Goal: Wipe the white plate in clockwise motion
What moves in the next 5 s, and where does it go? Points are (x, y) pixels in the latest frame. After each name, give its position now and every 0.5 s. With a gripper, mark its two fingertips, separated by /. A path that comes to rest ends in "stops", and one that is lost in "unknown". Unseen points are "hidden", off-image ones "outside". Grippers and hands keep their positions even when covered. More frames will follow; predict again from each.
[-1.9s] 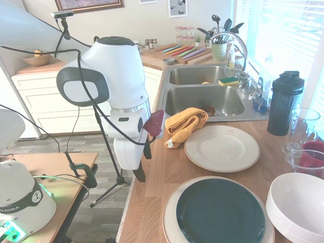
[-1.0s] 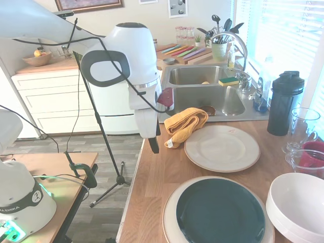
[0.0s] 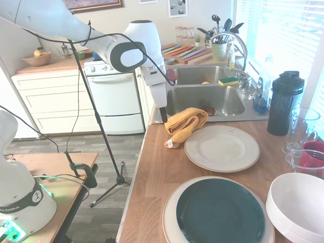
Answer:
yellow towel: (186, 126) (186, 126) (186, 126) (186, 126) (187, 127) (187, 127) (186, 127) (182, 127) (187, 110) (209, 90) (228, 104)
robot gripper: (165, 122)/(165, 111) (169, 121)/(168, 111) (177, 122)/(174, 115) (181, 127)/(177, 120) (182, 131)/(178, 124) (182, 132)/(179, 126) (179, 133)/(178, 127) (173, 132)/(173, 127) (175, 109)/(176, 106) (195, 87)/(195, 84) (213, 99)/(212, 95)

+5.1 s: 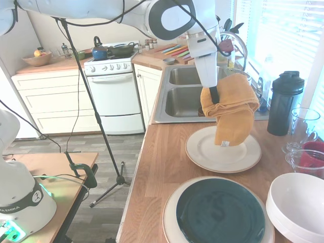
yellow towel: (231, 108) (223, 128) (219, 136) (228, 138) (224, 141) (215, 143) (203, 134) (208, 132) (223, 132) (238, 141) (228, 145)
robot gripper: (216, 103)/(215, 99) (208, 123)/(208, 119) (204, 134)/(204, 130) (214, 138)/(213, 134) (209, 141)/(209, 137) (200, 142)/(201, 138) (189, 134)/(190, 129) (194, 130)/(195, 126) (209, 132)/(209, 128) (223, 141)/(223, 136) (211, 144)/(212, 139)

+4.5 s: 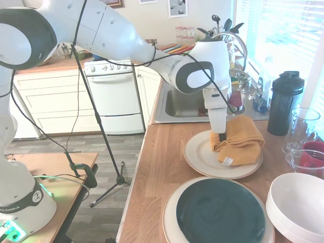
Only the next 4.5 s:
yellow towel: (238, 141) (228, 145) (217, 150) (208, 147) (207, 134) (214, 117) (228, 104) (240, 106) (244, 112) (246, 115)
robot gripper: (223, 141)/(223, 136) (211, 144)/(212, 139) (200, 148)/(201, 143) (192, 144)/(193, 139) (191, 131)/(193, 126) (199, 113)/(200, 109) (215, 100)/(214, 97) (227, 103)/(226, 100) (232, 112)/(231, 108) (234, 118)/(233, 114)

